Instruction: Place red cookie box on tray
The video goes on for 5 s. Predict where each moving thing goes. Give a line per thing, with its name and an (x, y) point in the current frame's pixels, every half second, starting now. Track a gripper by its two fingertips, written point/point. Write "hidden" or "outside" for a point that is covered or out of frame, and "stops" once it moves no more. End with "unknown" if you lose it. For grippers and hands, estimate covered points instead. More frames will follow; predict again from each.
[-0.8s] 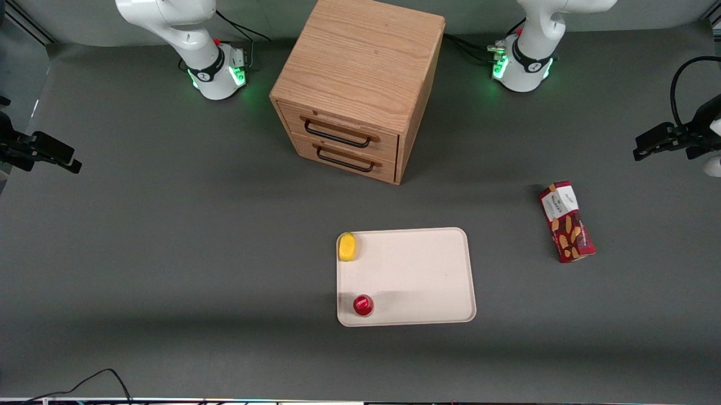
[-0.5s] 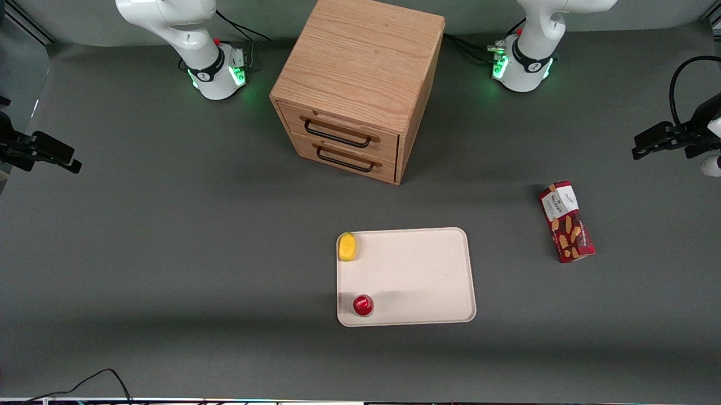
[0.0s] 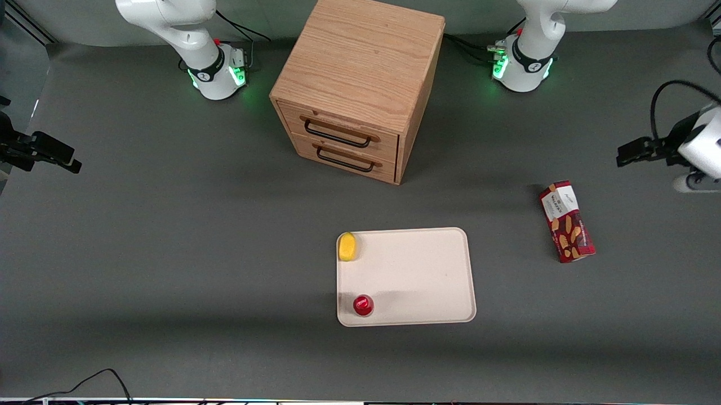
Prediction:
red cookie box: (568, 222) (568, 222) (568, 222) (566, 222) (589, 185) (530, 187) (447, 236) (452, 263) (446, 268) stops
gripper: (619, 163)/(664, 162) (576, 201)/(612, 200) (557, 224)/(589, 222) (563, 227)/(570, 227) (580, 195)/(583, 195) (552, 181)/(556, 180) (447, 246)/(450, 244) (452, 268)/(455, 266) (446, 273)/(451, 271) (440, 266)/(467, 253) (493, 218)/(533, 207)

